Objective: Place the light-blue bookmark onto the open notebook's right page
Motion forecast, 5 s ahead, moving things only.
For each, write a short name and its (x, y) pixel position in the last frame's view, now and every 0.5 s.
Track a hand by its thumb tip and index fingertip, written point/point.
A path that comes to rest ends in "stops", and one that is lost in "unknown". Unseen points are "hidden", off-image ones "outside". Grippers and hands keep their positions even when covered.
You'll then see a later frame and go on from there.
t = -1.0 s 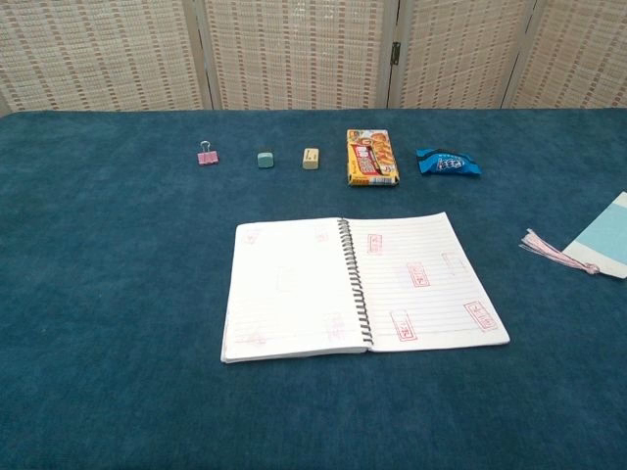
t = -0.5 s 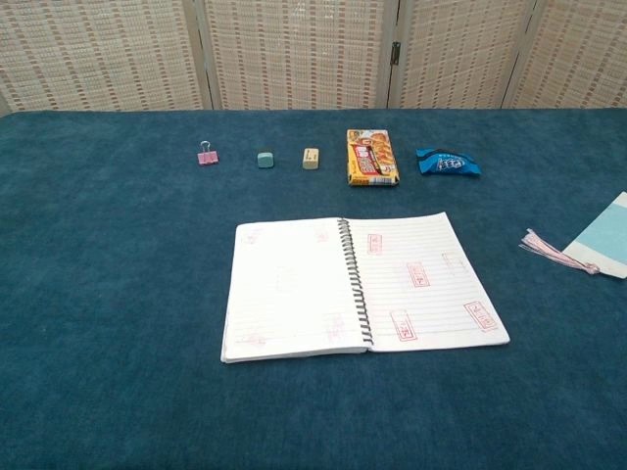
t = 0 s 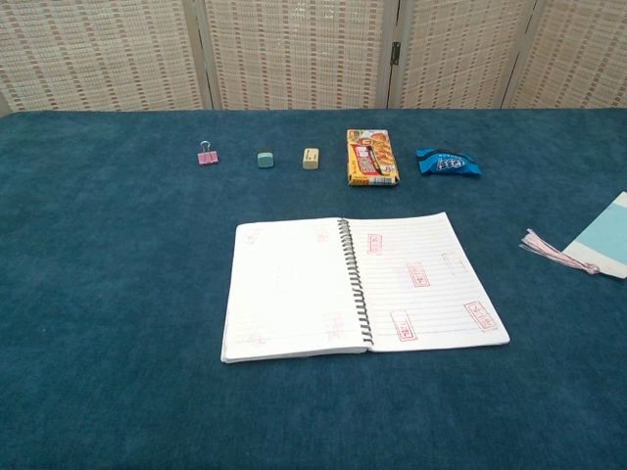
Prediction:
light-blue bookmark with pink tassel: (620, 232) (620, 232) (620, 232) (620, 234) (620, 233) (619, 230) (617, 229) (613, 226) (540, 215) (426, 243) (438, 289)
silver and black robot hand: outside outside (624, 258)/(581, 226) (625, 262)/(575, 225) (625, 263)/(582, 228) (625, 261)/(582, 229) (625, 257)/(578, 223) (625, 255)/(583, 224) (563, 244)/(515, 204) (461, 274)/(394, 230) (483, 317)/(398, 289)

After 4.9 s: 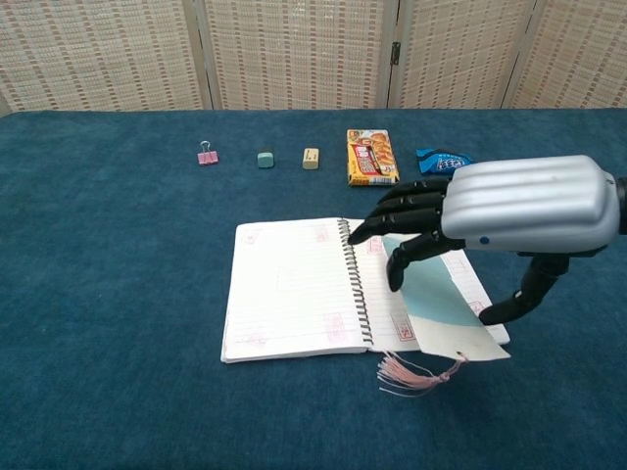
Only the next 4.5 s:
light-blue bookmark with pink tassel: (435, 290) (453, 287) (434, 287) (414, 277) (408, 275) (414, 280) (412, 276) stops
silver and black robot hand: (481, 318)/(394, 289) (493, 311)/(414, 292) (473, 312)/(400, 296) (450, 302)/(381, 287) (445, 301)/(376, 285) (454, 303)/(385, 291) (448, 300)/(381, 286) (449, 300)/(381, 285) (453, 297)/(358, 265) (517, 232)/(446, 130)

